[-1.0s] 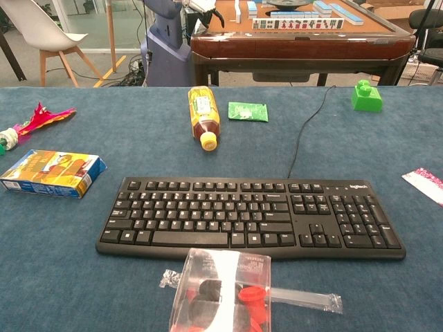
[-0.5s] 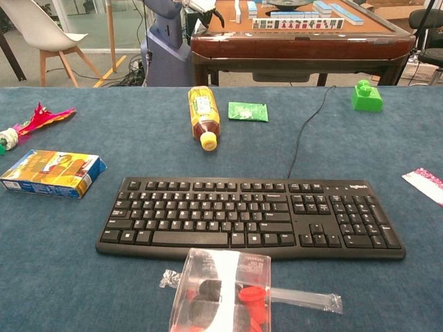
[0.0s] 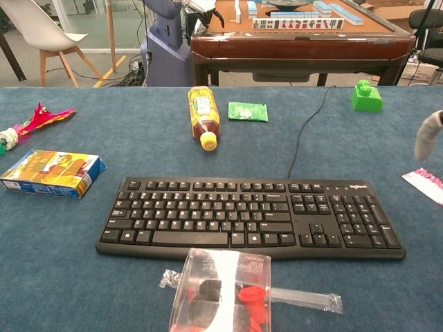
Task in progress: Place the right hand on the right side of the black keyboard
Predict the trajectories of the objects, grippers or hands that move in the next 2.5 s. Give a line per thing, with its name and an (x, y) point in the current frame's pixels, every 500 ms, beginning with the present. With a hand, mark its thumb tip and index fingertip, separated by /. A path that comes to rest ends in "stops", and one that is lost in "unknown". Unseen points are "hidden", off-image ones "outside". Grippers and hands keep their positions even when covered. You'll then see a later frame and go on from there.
five-fingered robot hand: (442, 151)/(420, 158) (367, 185)/(347, 197) (357, 213)/(333, 223) (355, 226)/(332, 237) (354, 226)/(333, 238) (354, 222)/(332, 233)

